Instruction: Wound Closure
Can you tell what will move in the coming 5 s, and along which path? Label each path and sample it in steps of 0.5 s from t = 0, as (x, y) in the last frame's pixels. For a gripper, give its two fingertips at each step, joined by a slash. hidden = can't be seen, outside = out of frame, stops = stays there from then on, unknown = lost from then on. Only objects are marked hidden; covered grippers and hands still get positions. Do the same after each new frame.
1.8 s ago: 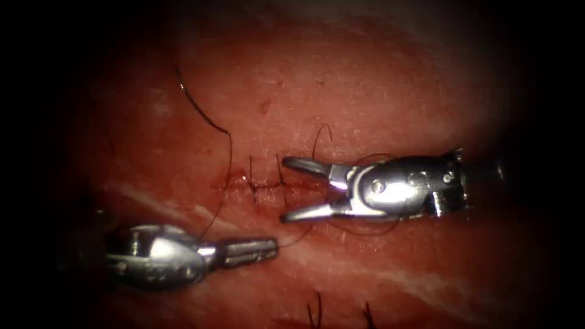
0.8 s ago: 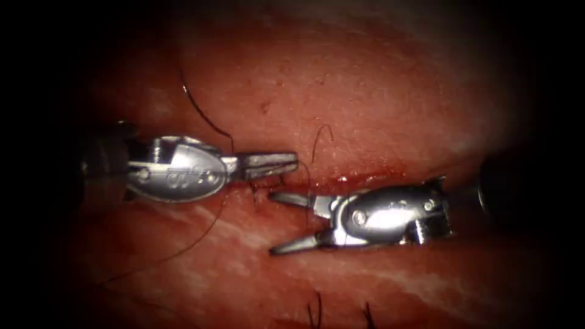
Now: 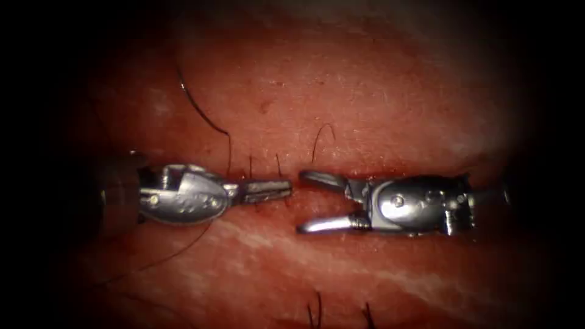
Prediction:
black suture thread: (210, 218) (211, 217) (212, 216) (212, 214) (209, 208) (208, 212) (208, 218) (207, 201) (209, 174) (210, 159) (211, 152)
left gripper: (292, 185)/(292, 193) (301, 183)/(301, 192) (311, 182)/(311, 191) (305, 177)/(305, 186) (282, 155)/(282, 165) (284, 168)/(284, 178) (291, 189)/(291, 199) (277, 128)/(277, 137) (279, 33)/(279, 41) (292, 1)/(292, 8) outside
right gripper: (300, 175)/(298, 228) (318, 153)/(306, 199) (336, 132)/(314, 170) (338, 119)/(314, 154) (334, 133)/(312, 169) (324, 126)/(303, 162) (313, 116)/(291, 150) (313, 138)/(301, 157) (316, 164)/(312, 170) (314, 193)/(309, 199) (315, 220)/(309, 225)

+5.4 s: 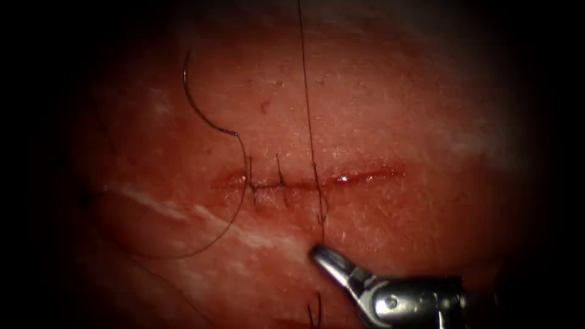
black suture thread: (212, 148) (212, 148) (212, 148) (212, 154) (223, 178) (231, 201) (233, 218) (229, 211) (229, 207) stops
left gripper: outside outside outside outside (258, 49)/(258, 58) (275, 159)/(275, 169) (289, 216)/(289, 225) (287, 202)/(287, 211) (294, 193)/(294, 202) (296, 188)/(296, 196) (293, 187)/(293, 195)
right gripper: (317, 248)/(312, 253) (325, 267)/(320, 272) (317, 297)/(312, 302) (324, 294)/(312, 307) (364, 275)/(351, 315) (340, 224)/(335, 251) (297, 162)/(295, 172) (286, 164)/(287, 171) (296, 185)/(299, 192) (297, 205)/(315, 226) (300, 242)/(338, 278)

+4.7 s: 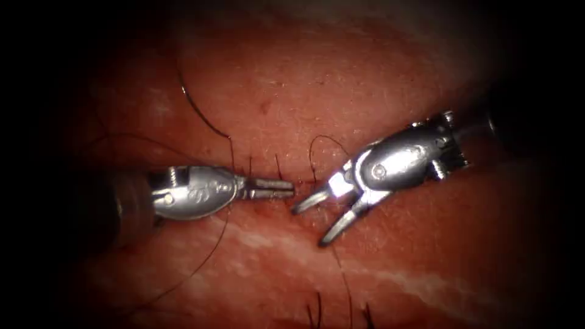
black suture thread: (229, 203) (229, 205) (229, 207) (229, 208) (228, 209) (226, 219) (227, 249) (237, 255) (233, 250) (231, 241) (229, 240)
left gripper: (294, 186)/(294, 194) (292, 188)/(292, 196) (291, 189)/(291, 197) (288, 192)/(288, 200) (284, 194)/(284, 203) (279, 214)/(279, 222) (269, 266)/(269, 274) outside outside outside outside
right gripper: (293, 212)/(321, 244) (306, 259)/(346, 292) (322, 286)/(354, 306) (328, 298)/(354, 315) (340, 310)/(345, 313) (335, 276)/(342, 280) (325, 231)/(332, 236) (315, 176)/(320, 182) (315, 132)/(320, 140) (310, 95)/(314, 102) (306, 85)/(310, 93)

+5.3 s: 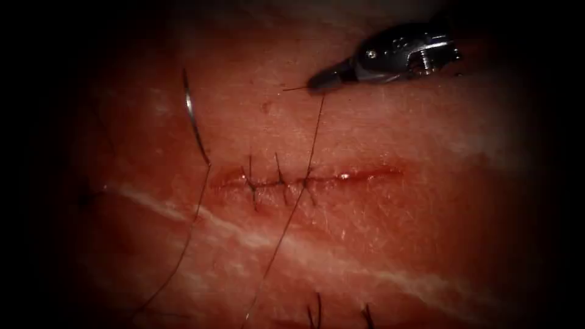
curved suture needle: (193, 117) (196, 126) (197, 127) (196, 130) stops
black suture thread: (229, 241) (251, 236) (240, 206) (238, 187) (240, 183) (241, 184) (241, 185) (239, 186) (238, 186) (238, 185) (232, 182)
left gripper: outside outside (243, 152)/(243, 166) (255, 131)/(255, 144) (275, 122)/(275, 133) (295, 130)/(295, 140) (308, 141)/(308, 150) (312, 154)/(312, 162) (314, 161)/(314, 169) (314, 159)/(314, 168) (304, 128)/(303, 136)
right gripper: (308, 83)/(312, 90) (335, 65)/(339, 99) (414, 92)/(413, 144) (393, 118)/(388, 162) (353, 130)/(346, 163) (344, 134)/(337, 164) (337, 132)/(328, 157) (333, 120)/(321, 136) (333, 110)/(316, 121) (337, 104)/(317, 115) (329, 122)/(314, 130)

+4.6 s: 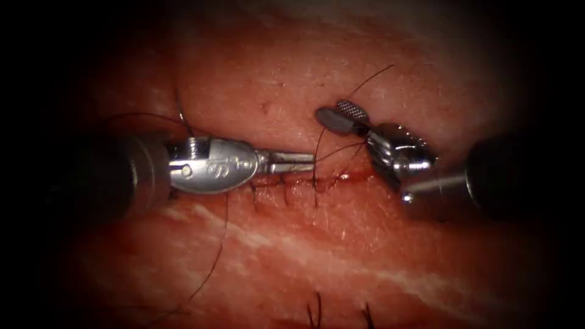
black suture thread: (238, 185) (230, 182) (222, 179) (218, 175) (218, 168) (218, 165) (218, 164) (223, 169) (229, 174) stops
left gripper: (314, 158)/(314, 167) (301, 120)/(301, 129) (288, 83)/(287, 90) (278, 27)/(277, 34) outside outside outside outside outside outside outside
right gripper: (338, 103)/(317, 113) (327, 126)/(313, 135) (316, 149)/(309, 156) (301, 201)/(298, 208) (304, 226)/(301, 233) (324, 235)/(321, 241) (322, 241)/(319, 247) (360, 220)/(346, 252) (383, 161)/(362, 209) (342, 122)/(324, 169) (294, 115)/(278, 161)

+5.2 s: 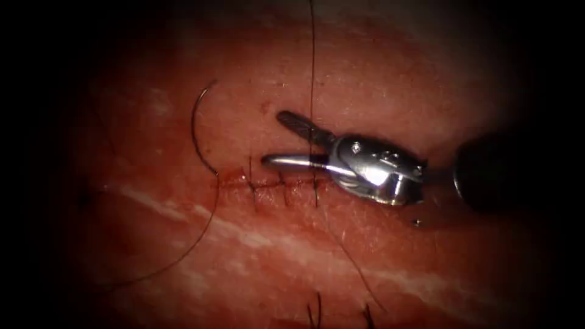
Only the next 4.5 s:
curved suture needle: (197, 125) (197, 125) (197, 125) (197, 125) (198, 126) (204, 122) (211, 122) (219, 129) stops
black suture thread: (230, 175) (230, 175) (231, 169) (252, 168) (273, 166) (283, 176) (292, 206) (297, 241) (297, 248) (297, 241)
left gripper: outside outside outside (392, 66)/(390, 79) (372, 26)/(371, 85) (358, 86)/(349, 167) (362, 207)/(344, 265) (377, 275)/(365, 309) (381, 291)/(378, 304) (356, 266)/(354, 274)
right gripper: (279, 115)/(262, 161) (261, 126)/(247, 173) (279, 139)/(273, 171) (404, 141)/(393, 182) (484, 164)/(471, 204) (478, 190)/(463, 232) (458, 218)/(441, 265) (434, 236)/(415, 286) (422, 238)/(403, 288) (394, 238)/(386, 292)

